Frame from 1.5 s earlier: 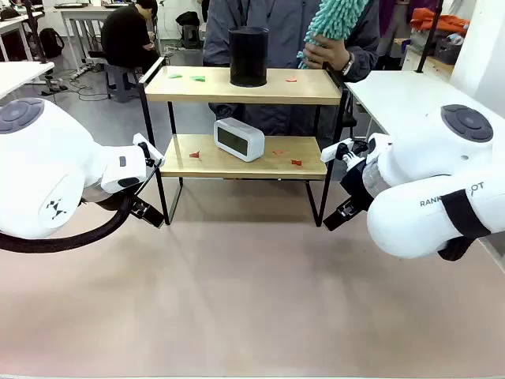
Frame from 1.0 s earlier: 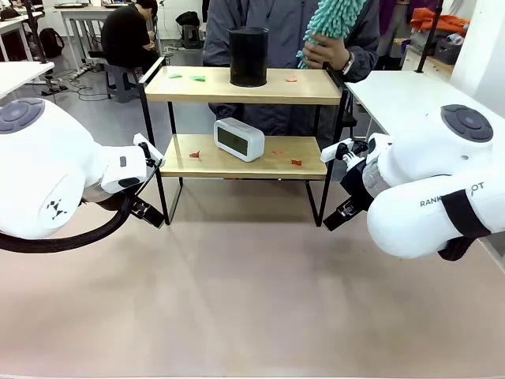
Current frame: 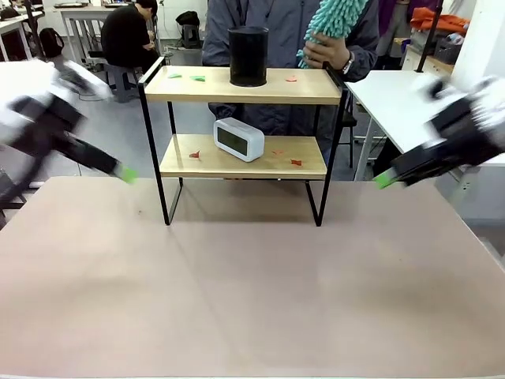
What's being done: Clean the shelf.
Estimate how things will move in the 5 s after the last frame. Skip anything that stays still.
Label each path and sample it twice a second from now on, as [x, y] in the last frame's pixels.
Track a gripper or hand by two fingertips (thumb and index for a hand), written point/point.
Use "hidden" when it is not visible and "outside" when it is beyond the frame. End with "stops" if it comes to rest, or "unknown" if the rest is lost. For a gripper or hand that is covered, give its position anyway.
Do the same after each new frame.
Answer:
turquoise duster: [341, 8] [350, 13] [359, 19] [395, 92] [396, 103] stops
human hand with wristwatch: [325, 36]/[314, 35] [330, 43]/[316, 43] [335, 51]/[319, 52] [364, 82]/[353, 93] [364, 84]/[353, 98] [364, 83]/[353, 97] stops
robot's left gripper: [143, 190]/[123, 177] outside outside outside stops
robot's right gripper: [397, 188]/[371, 189] outside outside outside outside outside outside [435, 129]/[440, 87] [423, 126]/[429, 84] [418, 124]/[424, 80] [422, 121]/[428, 77]

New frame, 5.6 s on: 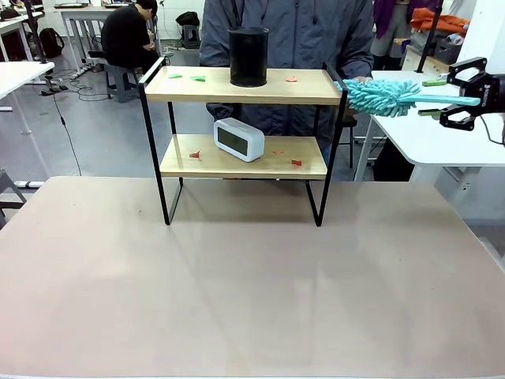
turquoise duster: [396, 98] [397, 97] [397, 97] [431, 100] [485, 105] [489, 167] [489, 163] [489, 163] [489, 163] [489, 163] [485, 168]
white digital clock: [239, 139] [239, 139] [239, 139] [239, 139] [239, 139] [239, 139] [239, 139] [240, 139] [256, 84] [271, 14] [268, 16]
human hand with wristwatch: [361, 80]/[352, 93] [375, 76]/[356, 94] [356, 128]/[350, 143] [325, 160]/[332, 171] [305, 153]/[309, 166] [305, 153]/[308, 166] [253, 108]/[250, 118] [241, 121]/[222, 130] [262, 69]/[249, 77] [284, 2]/[279, 2] [282, 4]/[277, 4]
robot's right gripper: [418, 109]/[421, 89] [416, 104]/[416, 98] [415, 105]/[416, 100] [451, 89]/[452, 86] outside outside outside stops

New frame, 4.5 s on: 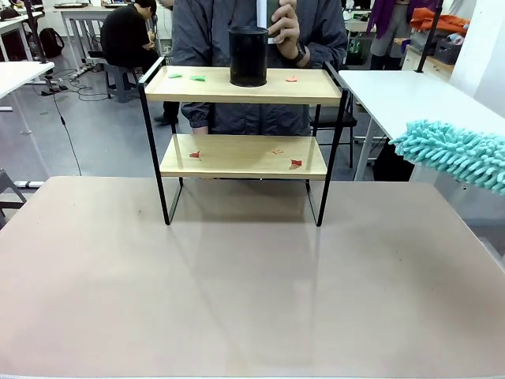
turquoise duster: [489, 163] [485, 168] [481, 172] [429, 176] [381, 176] [360, 164] [357, 162] [335, 156] [320, 148] [314, 154] [291, 161]
white digital clock: [271, 14] [268, 16] [265, 17] [283, 16] [300, 15] [310, 13] [310, 10] [308, 11] stops
small pink paper scrap: [278, 152] [278, 152] [278, 152] [278, 152] [278, 152] hidden hidden hidden [278, 152] [276, 152] [253, 154]
human hand with wristwatch: [284, 2]/[279, 2] [282, 4]/[277, 4] [279, 6]/[275, 6] [299, 3]/[293, 3] [317, 2]/[310, 1] [327, 2]/[320, 2] [327, 2]/[313, 9] [323, 2]/[309, 11] [323, 2]/[309, 11] [322, 2]/[312, 4] [322, 2]/[315, 1]
robot's right gripper: outside outside outside outside [427, 200]/[425, 197] [402, 194]/[399, 191] [393, 196]/[391, 194] [363, 184]/[359, 183] [340, 179]/[336, 178] [331, 188]/[327, 186] [311, 192]/[307, 191]

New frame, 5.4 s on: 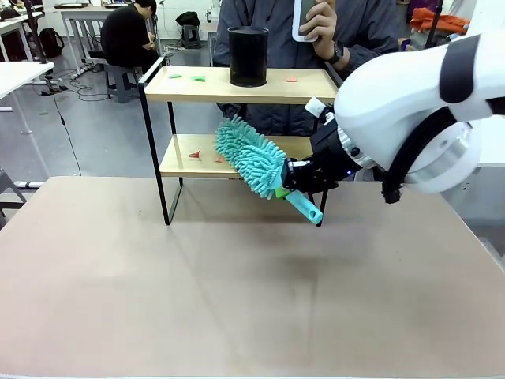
turquoise duster: [260, 165] [236, 170] [244, 182] [270, 184] [336, 171] [475, 119] [502, 122] [481, 161] stops
white digital clock: [306, 13] [306, 13] [306, 14] [305, 14] [304, 15] [303, 15] [301, 15] [300, 14] [256, 101] [245, 130] [243, 133]
small red paper scrap: [195, 155] [185, 158] [172, 186] [185, 228] stops
small pink paper scrap: [219, 159] [195, 168] hidden [173, 239] stops
red paper scrap: hidden [215, 183] [219, 238] stops
human hand with wristwatch: [322, 2]/[316, 1] [322, 2]/[315, 1] [321, 2]/[315, 1] [320, 2]/[314, 2] [319, 2]/[312, 2] [318, 2]/[312, 2] [316, 2]/[310, 2] [314, 2]/[307, 1] [260, 88]/[244, 99] [259, 90]/[244, 101] [261, 49]/[260, 64]
robot's right gripper: [281, 197]/[276, 195] [263, 203]/[259, 202] [290, 207]/[287, 205] [312, 209]/[310, 206] [401, 204]/[402, 199] outside outside outside outside stops

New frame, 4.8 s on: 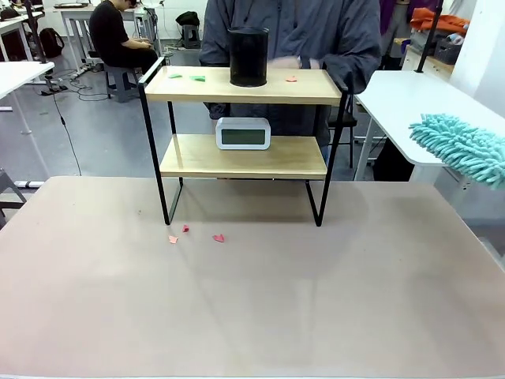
turquoise duster: [484, 159] [484, 159] [484, 159] [472, 87] [413, 78] [395, 59] [346, 41] [332, 47] [322, 61] [295, 72] [250, 71]
black mesh pen holder: [249, 56] [249, 56] [259, 3] [260, 3] [259, 4] [267, 4] hidden hidden [301, 3] stops
pink paper scrap: [291, 80] [291, 80] [291, 80] [291, 80] [291, 80] [291, 80] [291, 80] [291, 80] [285, 79] [265, 79] [218, 80]
human hand with wristwatch: [267, 63]/[257, 73] [252, 28]/[264, 51] [268, 2]/[262, 4] [267, 2]/[260, 6] [265, 2]/[256, 9] [273, 2]/[264, 9] [292, 2]/[283, 8] [303, 2]/[294, 6] [308, 2]/[298, 6] stops
robot's right gripper: outside outside outside [495, 116]/[498, 109] [410, 117]/[410, 111] [415, 102]/[415, 96] [359, 68]/[356, 63] [342, 67]/[338, 62] [338, 94]/[334, 90] [307, 102]/[303, 98] [262, 95]/[258, 92]

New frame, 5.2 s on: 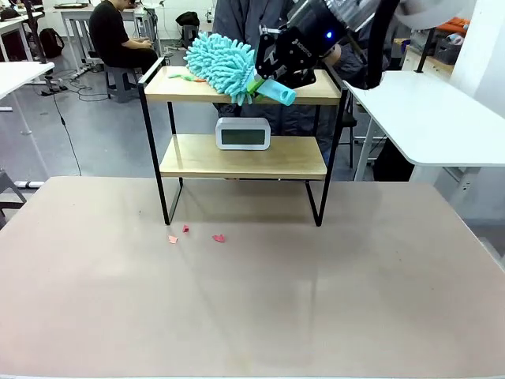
turquoise duster: [232, 70] [224, 82] [246, 89] [312, 84] [402, 73] [492, 62] [435, 152] [451, 150] [450, 150] [463, 83] [407, 155]
black mesh pen holder: [300, 3] [299, 3] [296, 4] [294, 4] [293, 4] [291, 5] [291, 5] [271, 9] [249, 53] [245, 55] [244, 55]
pink paper scrap: [200, 80] [188, 137] [201, 226] [209, 265] stops
green paper scrap: [175, 76] hidden [101, 254] stops
green paper scrap: [188, 78] hidden [187, 244] stops
human hand with wristwatch: [306, 2]/[297, 8] [305, 2]/[296, 9] [303, 2]/[293, 10] [301, 1]/[290, 12] [299, 1]/[289, 13] [297, 1]/[287, 14] [297, 1]/[287, 14] [286, 1]/[277, 2] [263, 9]/[258, 50] [261, 10]/[263, 53] [267, 40]/[264, 61]
robot's left gripper: outside outside outside outside outside outside outside outside outside outside [2, 127]/[51, 153]
robot's right gripper: [254, 95]/[250, 91] [257, 99]/[253, 95] [314, 103]/[312, 97] [336, 94]/[335, 87] [442, 45]/[446, 35] outside [444, 168]/[444, 162] [461, 166]/[462, 161] [459, 167]/[460, 161] [490, 127]/[494, 120] [487, 186]/[492, 180]

